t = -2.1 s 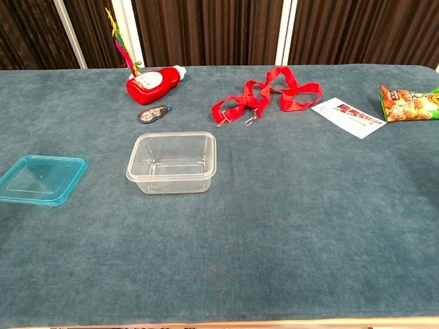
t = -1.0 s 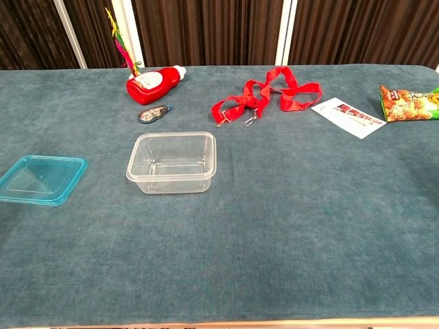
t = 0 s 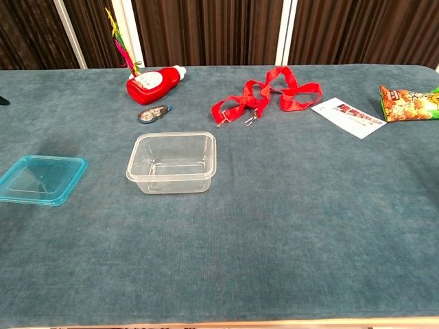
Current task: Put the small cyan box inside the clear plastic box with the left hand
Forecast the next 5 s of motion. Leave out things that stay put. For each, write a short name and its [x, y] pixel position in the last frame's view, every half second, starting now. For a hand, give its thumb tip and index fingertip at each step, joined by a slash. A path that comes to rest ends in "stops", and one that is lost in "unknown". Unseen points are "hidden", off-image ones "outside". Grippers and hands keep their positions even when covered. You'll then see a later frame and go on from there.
cyan plastic lid: [41, 180] [41, 180] [41, 180] [41, 180] [41, 180] [41, 180] [40, 179] [35, 171] [34, 145] [63, 108] [109, 110]
left robot hand: [0, 164]/[10, 104] [0, 186]/[38, 125] [5, 197]/[54, 136] [15, 203]/[66, 142] [19, 207]/[71, 147] [22, 208]/[75, 147] [22, 206]/[74, 146] [18, 199]/[69, 138] [16, 173]/[70, 111] [47, 136]/[101, 71] [97, 138]/[143, 75]

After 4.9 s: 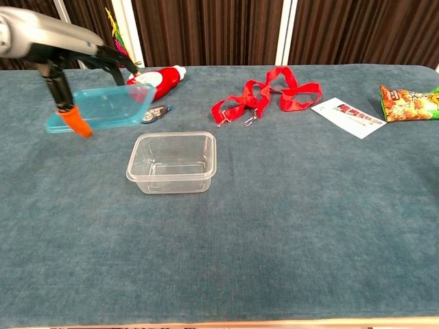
cyan plastic lid: [102, 108] [136, 122] [149, 129] [160, 139] [168, 144] [171, 148] stops
left robot hand: [90, 135]/[137, 72] [126, 151]/[168, 86] [143, 158]/[176, 93] [155, 167]/[187, 103] [164, 174]/[193, 110] [167, 178]/[196, 114] [166, 179]/[195, 115] stops

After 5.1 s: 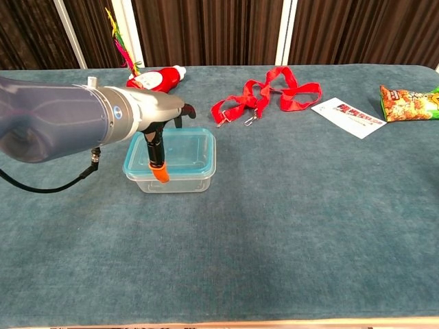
left robot hand: [166, 182]/[194, 118] [167, 184]/[195, 121] [168, 184]/[196, 121] [169, 183]/[197, 122] [171, 177]/[199, 118] [176, 159]/[206, 103] [186, 134]/[211, 99] [199, 119]/[205, 120] [200, 118]/[202, 125] [198, 124]/[200, 130] [197, 131]/[199, 137]

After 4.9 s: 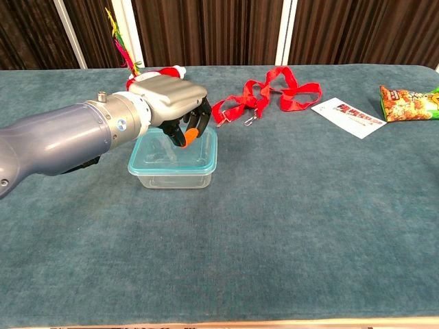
left robot hand: [197, 131]/[199, 136] [199, 134]/[201, 139] [198, 135]/[200, 141] [200, 137]/[201, 143] [202, 125]/[204, 130] [195, 111]/[197, 118] [180, 139]/[181, 145] [190, 153]/[191, 160] [196, 156]/[197, 162] [197, 157]/[198, 163] [201, 161]/[202, 167]

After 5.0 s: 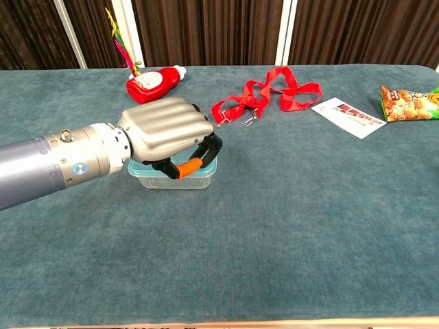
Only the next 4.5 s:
left robot hand: [201, 161]/[202, 167] [200, 162]/[200, 168] [202, 165]/[204, 171] [204, 170]/[204, 175] [201, 171]/[202, 176] [201, 172]/[201, 177] [200, 167]/[200, 172] [196, 154]/[198, 160] [153, 98]/[165, 74] outside

